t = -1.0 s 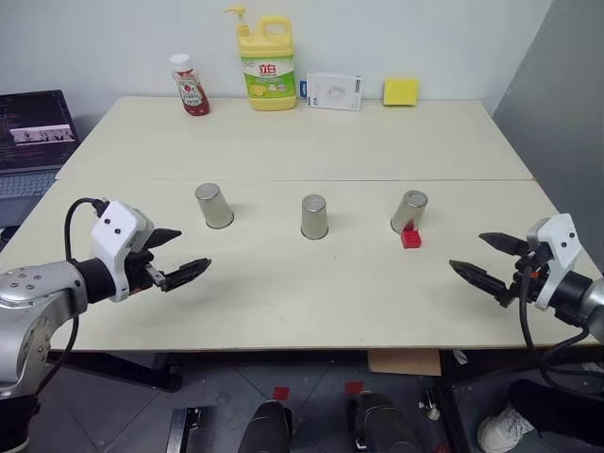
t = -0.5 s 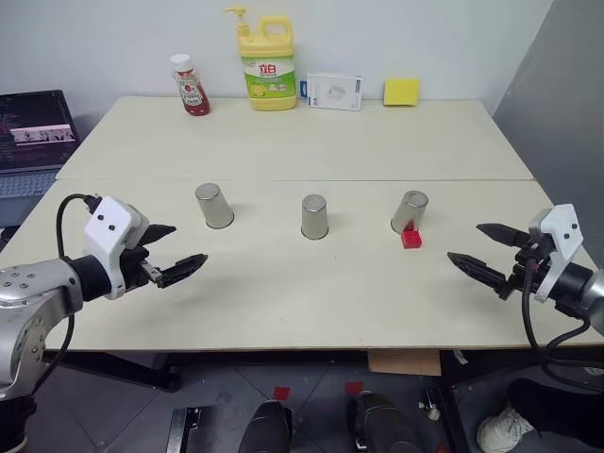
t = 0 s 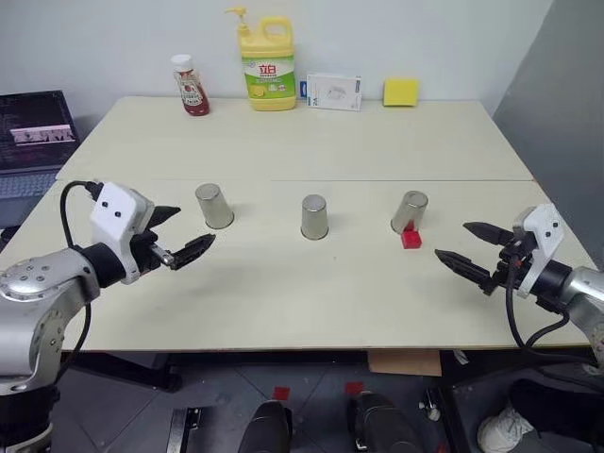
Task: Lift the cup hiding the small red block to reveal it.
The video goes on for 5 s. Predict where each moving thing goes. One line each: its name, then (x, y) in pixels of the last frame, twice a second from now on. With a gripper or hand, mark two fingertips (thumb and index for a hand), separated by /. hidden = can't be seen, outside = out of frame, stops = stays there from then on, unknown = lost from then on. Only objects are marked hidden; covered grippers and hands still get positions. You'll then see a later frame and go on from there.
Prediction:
small red block: (411, 239) (411, 239) (411, 239) hidden hidden hidden hidden hidden hidden (317, 217) (317, 217)
steel cup: (409, 212) (409, 212) (409, 212) (419, 232) (337, 194) (317, 210) (317, 210) (317, 210) (313, 204) (293, 170) (275, 194)
steel cup: (314, 217) (314, 217) (314, 217) (314, 217) (382, 222) (413, 211) stops
left gripper: (181, 209)/(215, 236) (192, 239)/(223, 267) (191, 228)/(220, 258) (196, 226)/(224, 257) (194, 228)/(221, 260) (202, 219)/(230, 246) (271, 198)/(293, 222) (300, 194)/(321, 214) (313, 184)/(332, 199) (294, 151)/(312, 162) (262, 171)/(283, 185)
right gripper: (462, 225)/(434, 250) (459, 232)/(434, 260) (457, 231)/(430, 258) (458, 230)/(429, 257) (454, 229)/(426, 256) (428, 222)/(403, 251) (398, 227)/(376, 262) (397, 232)/(374, 267) (396, 234)/(374, 270) (396, 236)/(374, 272) (397, 231)/(374, 267)
hand on the left: outside outside (475, 194)/(431, 177) (433, 242)/(401, 237) (345, 204)/(322, 197) (403, 169)/(379, 159) outside outside outside outside outside
hand on the right: outside outside outside (457, 93)/(443, 112) (369, 203)/(361, 222) (525, 123)/(510, 138) outside outside outside outside outside

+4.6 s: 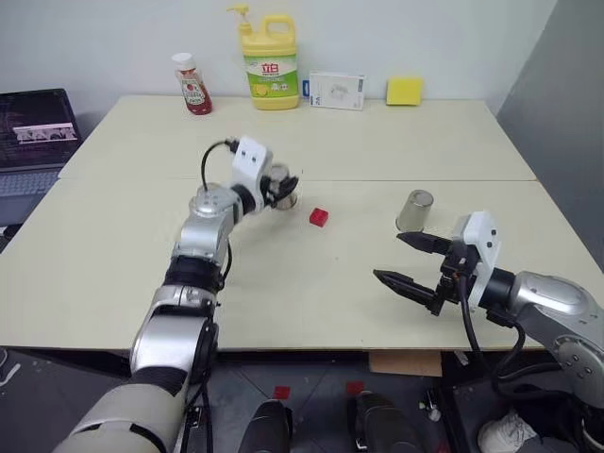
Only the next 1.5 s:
steel cup: (281, 187) (273, 195) (265, 204) (260, 209)
left gripper: (281, 169)/(298, 178) (258, 172)/(279, 187) (234, 175)/(260, 195) (206, 200)/(232, 226)
right gripper: (395, 235)/(373, 271) (397, 230)/(375, 266) (399, 225)/(376, 261) (406, 225)/(384, 260)

